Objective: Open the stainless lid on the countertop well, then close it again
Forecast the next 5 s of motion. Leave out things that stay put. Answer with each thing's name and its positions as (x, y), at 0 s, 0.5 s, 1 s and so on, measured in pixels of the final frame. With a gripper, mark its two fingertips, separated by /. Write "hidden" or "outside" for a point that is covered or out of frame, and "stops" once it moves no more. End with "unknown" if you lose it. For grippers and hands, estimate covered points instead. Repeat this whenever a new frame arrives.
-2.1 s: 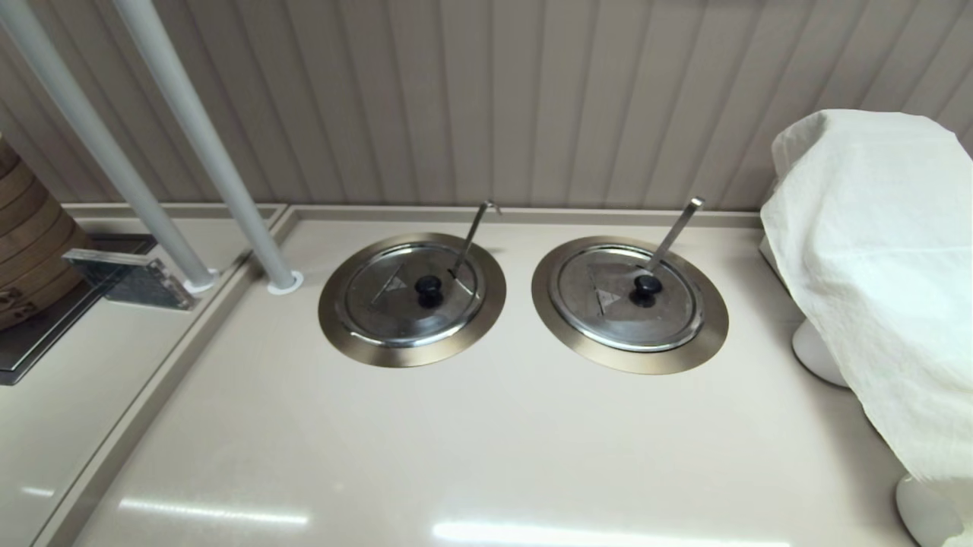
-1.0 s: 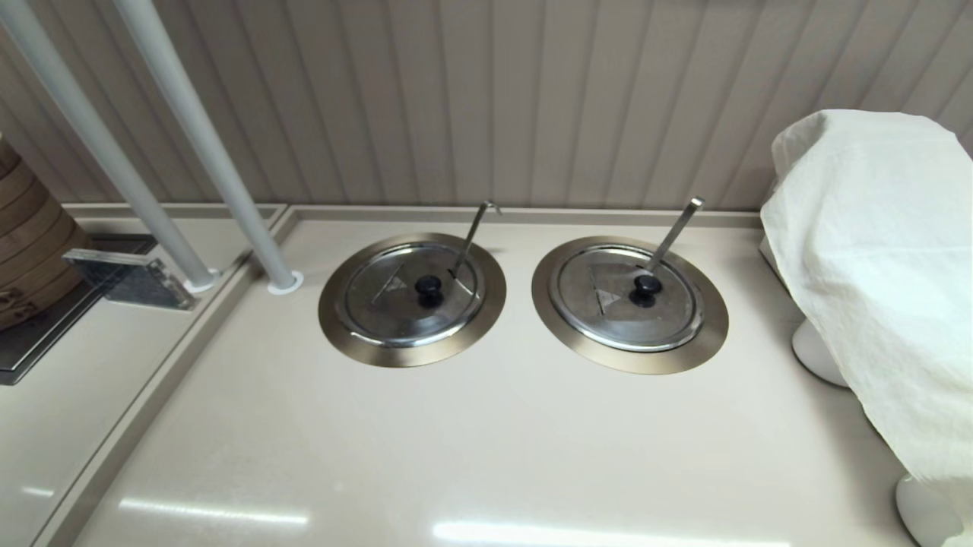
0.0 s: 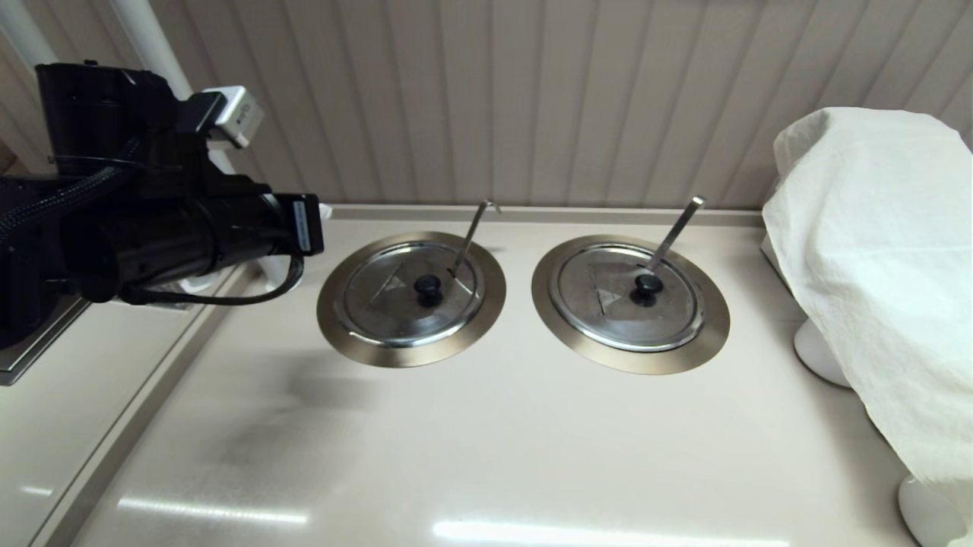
robot's left gripper: (323, 209)/(326, 209) (336, 219)/(339, 219) (367, 219)/(369, 219) (400, 256)/(402, 256) (404, 260)/(406, 260) (405, 263)/(407, 263) (405, 263)/(407, 263) (391, 268)/(420, 268) (390, 263)/(440, 263) (393, 280)/(449, 281) (394, 287)/(452, 287)

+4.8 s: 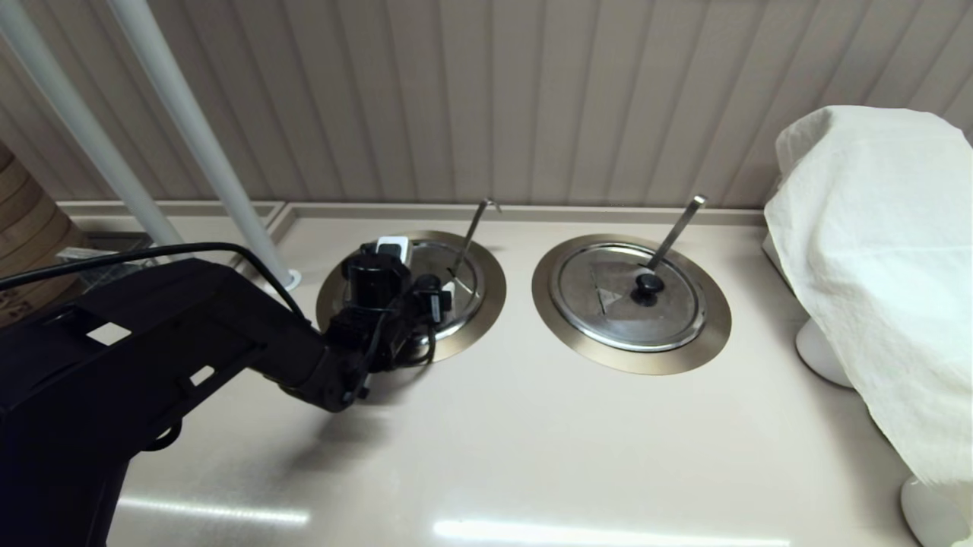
robot's left gripper: (396, 285)/(452, 285) (389, 284)/(447, 284) (384, 283)/(441, 282) (380, 275)/(440, 273) (372, 266)/(432, 263) (361, 259)/(422, 254) (344, 250)/(406, 243) (329, 246)/(392, 238) (302, 237)/(365, 226) (335, 251)/(397, 251) (374, 272)/(431, 289)

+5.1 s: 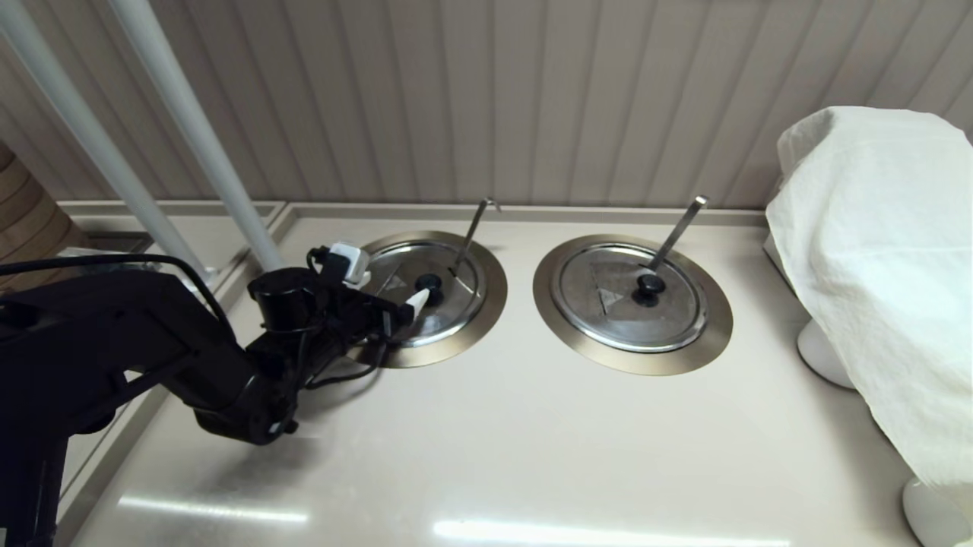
stainless hinged lid with black knob: (415, 287) (415, 287) (414, 286) (413, 285) (411, 278) (399, 271) (389, 268) (379, 265) (363, 266) (356, 269) (352, 274)
robot's left gripper: (375, 274)/(432, 292) (386, 275)/(442, 292) (387, 277)/(443, 291) (382, 268)/(440, 282) (375, 258)/(433, 269) (354, 242)/(414, 250) (330, 237)/(390, 241) (310, 233)/(371, 236) (271, 211)/(336, 208) (257, 171)/(329, 167) (366, 215)/(432, 222)

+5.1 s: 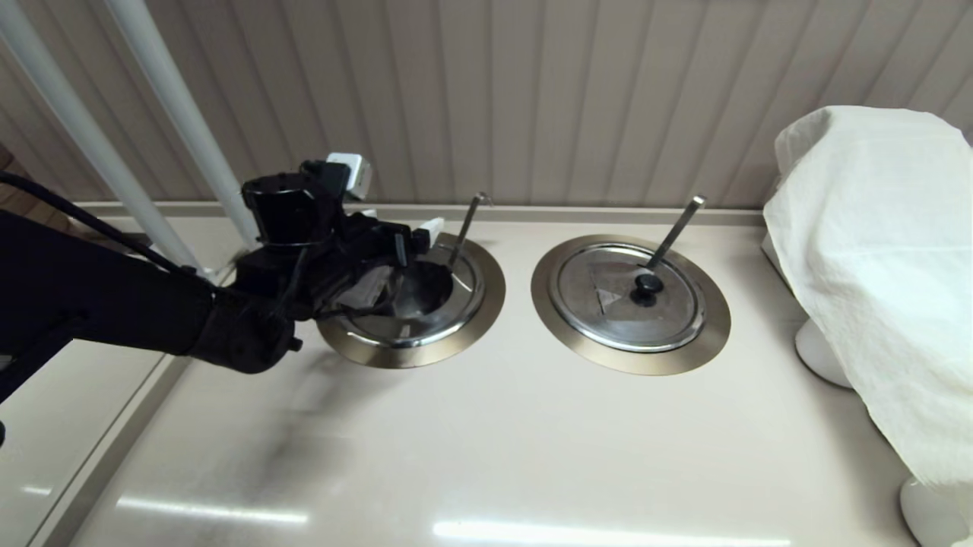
metal ladle with hooked handle: (456, 249) (456, 249) (456, 249) (456, 249) (457, 249) (459, 249) (453, 248) (436, 244) (417, 237) (404, 234) (404, 239)
robot's left gripper: (370, 213)/(436, 220) (391, 215)/(452, 232) (415, 238)/(471, 251) (441, 243)/(496, 253) (461, 241)/(516, 250) (453, 241)/(496, 247) (469, 240)/(473, 241) (450, 235)/(454, 235) (431, 226)/(434, 226) (416, 213)/(419, 213) (419, 225)/(423, 225)

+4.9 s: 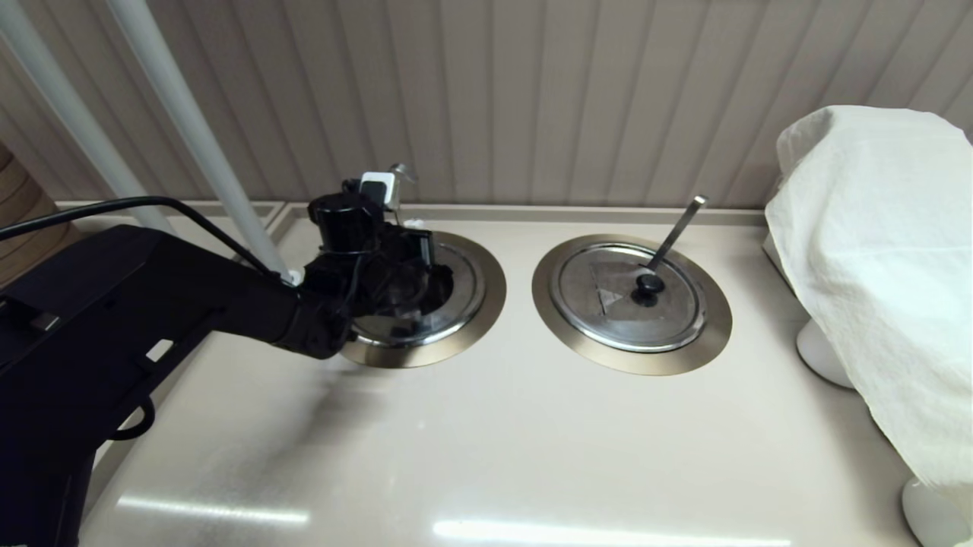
robot's left gripper: (418, 222)/(422, 223) (435, 230)/(438, 231) (417, 209)/(421, 209) (392, 216)/(396, 216) (424, 235)/(427, 235) (427, 221)/(431, 221) (397, 232)/(401, 233) (416, 239)/(420, 240) (432, 229)/(436, 229) (417, 213)/(420, 213) (390, 229)/(394, 229)

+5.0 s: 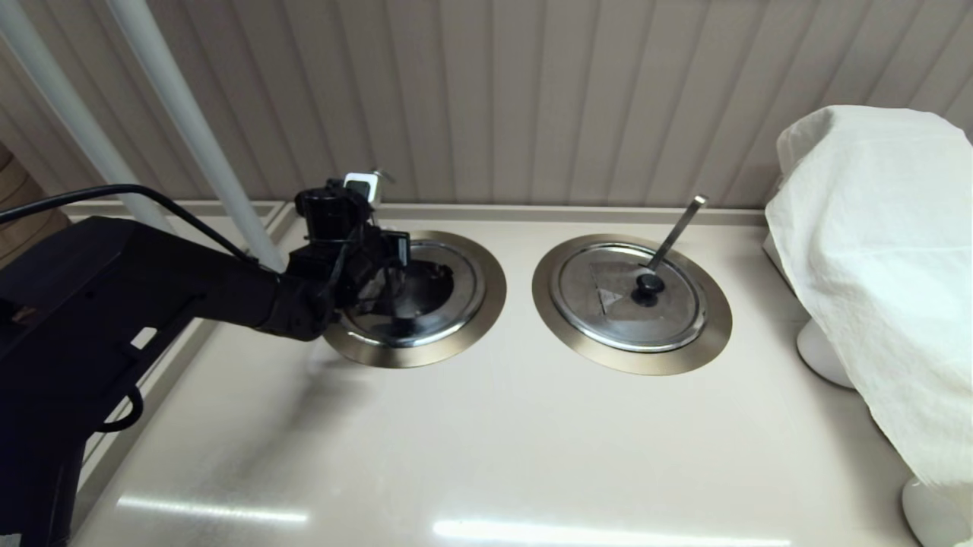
metal ladle with hooked handle: (383, 240) (407, 245) (416, 246) (421, 246) (423, 249) (426, 250) (429, 246) (436, 248) (448, 249) (456, 251) (462, 254)
robot's left gripper: (390, 229)/(394, 229) (424, 243)/(427, 244) (431, 238)/(434, 238) (430, 237)/(433, 238) (428, 240)/(431, 241) (432, 241)/(435, 241) (438, 236)/(441, 236) (426, 234)/(453, 238) (415, 229)/(464, 234) (408, 244)/(466, 248) (410, 256)/(471, 263)

